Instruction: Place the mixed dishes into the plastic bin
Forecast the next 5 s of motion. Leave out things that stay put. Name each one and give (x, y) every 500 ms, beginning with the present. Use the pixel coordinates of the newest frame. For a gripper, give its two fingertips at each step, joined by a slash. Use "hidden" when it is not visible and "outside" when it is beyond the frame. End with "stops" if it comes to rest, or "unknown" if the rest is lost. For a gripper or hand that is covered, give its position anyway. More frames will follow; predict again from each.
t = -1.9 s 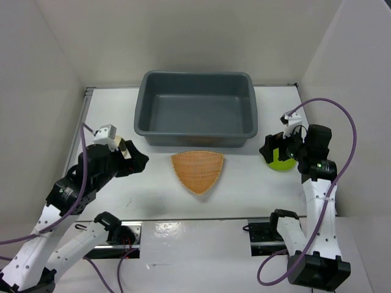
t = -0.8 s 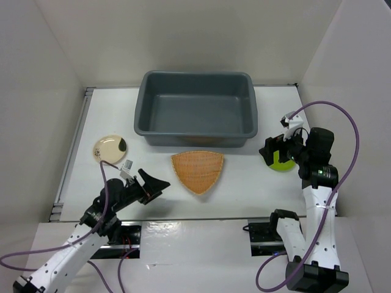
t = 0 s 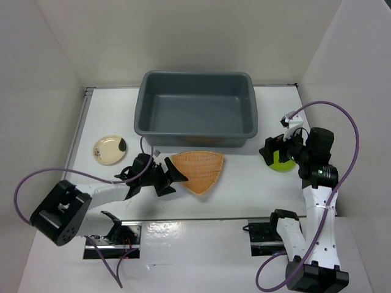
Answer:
orange wicker fan-shaped tray: (197, 172) (197, 172) (200, 172) (201, 150) (215, 102) (220, 105) (219, 113) (219, 118) stops
robot's left gripper: (176, 189)/(187, 179) (181, 185)/(191, 175) (187, 181)/(188, 180) (182, 170)/(182, 170) (200, 101)/(200, 101) (205, 116)/(205, 115) (206, 123)/(206, 123) (200, 128)/(209, 119) (113, 116)/(123, 100) (116, 171)/(118, 150) (113, 176)/(111, 156)
robot's right gripper: (260, 150)/(279, 140) (260, 150)/(279, 140) (260, 150)/(279, 140) (260, 150)/(280, 140) (261, 150)/(280, 140) (261, 150)/(282, 140) (263, 150)/(283, 140) (263, 149)/(284, 140) (265, 149)/(286, 140) stops

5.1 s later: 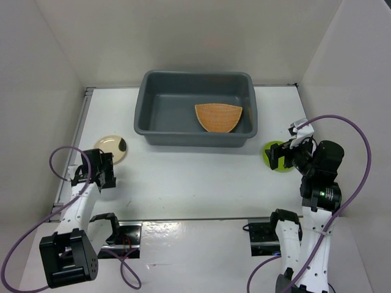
cream patterned plate: (110, 150) (110, 150) (110, 149) (109, 145) (108, 138) (118, 104) (178, 84) (208, 107) (215, 120) stops
robot's left gripper: (113, 176)/(111, 157) (117, 174)/(114, 155) (119, 162)/(115, 144) (116, 158)/(116, 155) (111, 157)/(111, 157) (109, 122)/(109, 122) (164, 90)/(164, 90) (195, 115)/(195, 115) (202, 126)/(202, 126) (200, 111)/(212, 103) (149, 120)/(167, 116)
robot's right gripper: (266, 149)/(288, 140) (267, 149)/(289, 140) (267, 148)/(289, 140) (267, 148)/(289, 140) (268, 148)/(290, 140) (268, 148)/(291, 140) (270, 148)/(292, 140) (270, 148)/(293, 140) (271, 148)/(294, 140) (273, 146)/(296, 141) (275, 145)/(297, 141)

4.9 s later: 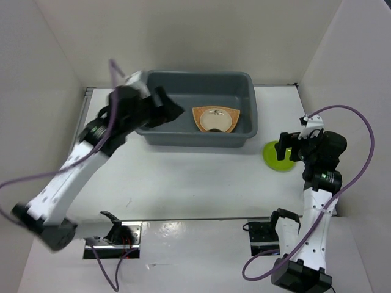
green plate: (279, 156) (279, 156) (279, 156) (279, 156) (282, 152) (283, 136) (256, 100) (228, 105) (218, 120) (218, 124) (216, 123)
robot's left gripper: (166, 115)/(183, 110) (126, 152)/(147, 150) (119, 154)/(141, 152) (115, 155)/(137, 152) (112, 155)/(134, 152) (111, 156)/(133, 153) (111, 157)/(133, 153) (104, 157)/(126, 152) stops
robot's right gripper: (276, 144)/(298, 141) (274, 172)/(290, 158) (271, 180)/(284, 164) (272, 173)/(280, 161) (273, 164)/(273, 164) (281, 147)/(281, 147) (267, 111)/(267, 111) (227, 112)/(227, 112) (216, 127)/(216, 127) (216, 128)/(219, 113) (286, 123)/(307, 112)

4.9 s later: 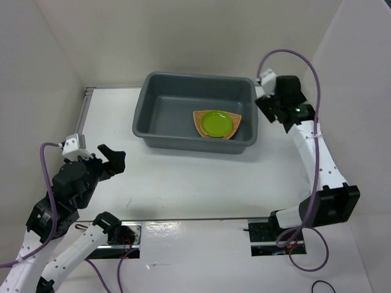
robot's left gripper: (102, 158)/(123, 152) (102, 158)/(123, 152) (101, 158)/(123, 151) (99, 159)/(121, 152) (98, 159)/(120, 153) (100, 158)/(121, 152) (101, 158)/(123, 151) (98, 158)/(119, 151) (96, 159)/(117, 151) (96, 159)/(117, 150) (92, 161)/(113, 151)
robot's right gripper: (275, 112)/(295, 99) (307, 169)/(330, 161) (301, 179)/(320, 169) (305, 179)/(307, 177) (292, 120)/(292, 120) (215, 89)/(215, 89) (172, 105)/(172, 105) (181, 108)/(181, 107) (180, 110)/(182, 106) (193, 72)/(209, 56) (257, 143)/(275, 129)

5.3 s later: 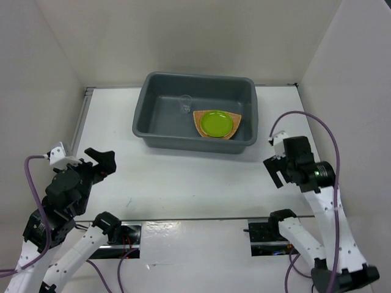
robot's right gripper: (279, 178)/(301, 167) (299, 185)/(321, 175) (306, 200)/(326, 188) (308, 205)/(323, 192) (308, 205)/(316, 198) (316, 170)/(316, 170) (220, 116)/(220, 116) (182, 114)/(182, 114) (182, 126)/(182, 126) (180, 126)/(181, 121) (181, 98)/(194, 79)

